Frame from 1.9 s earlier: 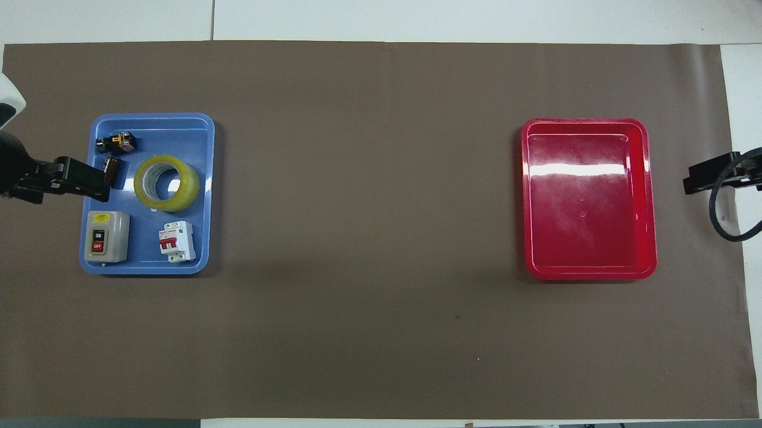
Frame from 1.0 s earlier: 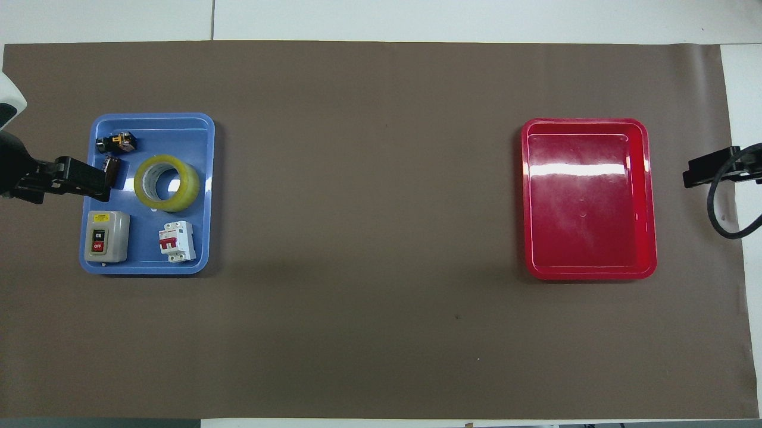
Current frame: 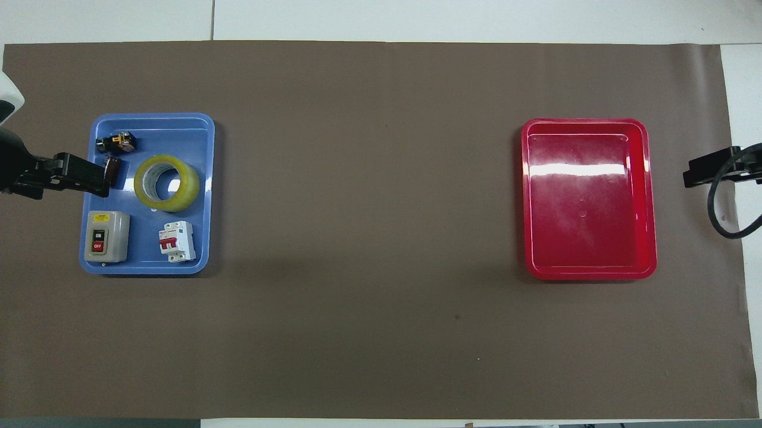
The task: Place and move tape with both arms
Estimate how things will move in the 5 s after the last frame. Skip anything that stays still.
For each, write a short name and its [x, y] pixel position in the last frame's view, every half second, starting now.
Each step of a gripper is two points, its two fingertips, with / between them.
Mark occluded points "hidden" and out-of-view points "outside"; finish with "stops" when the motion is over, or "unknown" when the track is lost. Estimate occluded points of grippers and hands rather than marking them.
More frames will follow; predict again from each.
yellow tape roll: [167, 183] [167, 183] [167, 183] [167, 183] [166, 188] [187, 162] [342, 172] [382, 195] stops
robot's left gripper: [99, 188]/[35, 190] [87, 160]/[28, 167] [131, 161]/[86, 169] [147, 179]/[111, 186] [146, 188]/[134, 191] [163, 165]/[152, 168] [331, 178]/[321, 182] [367, 200]/[358, 204] [361, 179]/[325, 196] [196, 157]/[143, 175] [96, 201]/[34, 212]
robot's right gripper: [760, 175]/[692, 179] [760, 175]/[692, 179] [760, 175]/[692, 179] [760, 175]/[692, 179] [760, 175]/[692, 179] [760, 175]/[692, 179] [760, 175]/[692, 179] [760, 175]/[692, 179] [757, 177]/[690, 180] [674, 178]/[613, 187] [506, 178]/[454, 179]

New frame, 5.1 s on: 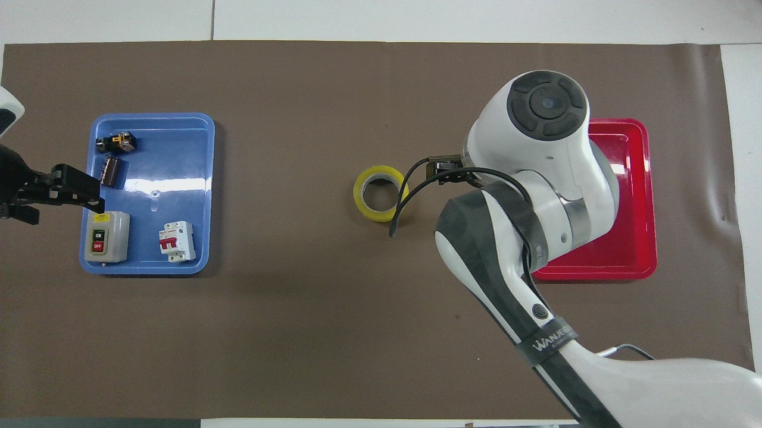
yellow tape roll: [381, 194] [381, 194] [381, 194] [381, 194] [389, 192] [479, 178] [592, 181] [587, 193] stops
robot's right gripper: [495, 178]/[445, 178] [431, 165]/[388, 167] [425, 182]/[385, 192] [424, 183]/[391, 194] [410, 190]/[401, 193] [488, 165]/[478, 167] [616, 174]/[606, 177] [608, 188]/[599, 191] [608, 188]/[598, 191] [655, 164]/[610, 171] [735, 154]/[672, 153]

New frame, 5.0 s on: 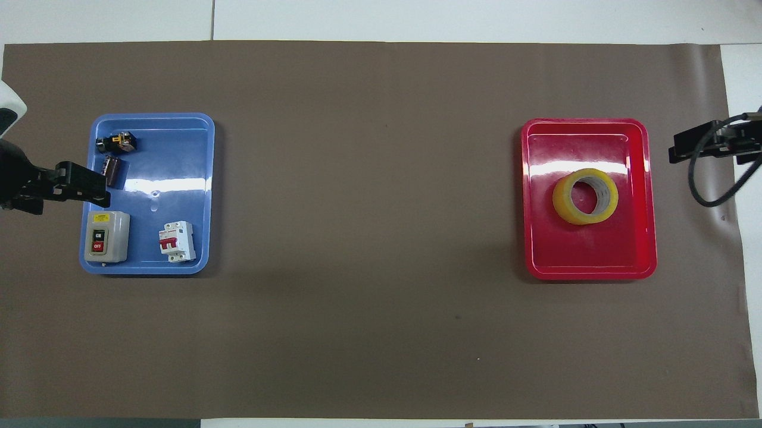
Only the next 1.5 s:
robot's right gripper: [737, 154]/[673, 154] outside/[718, 191] outside/[707, 176] outside/[696, 180]

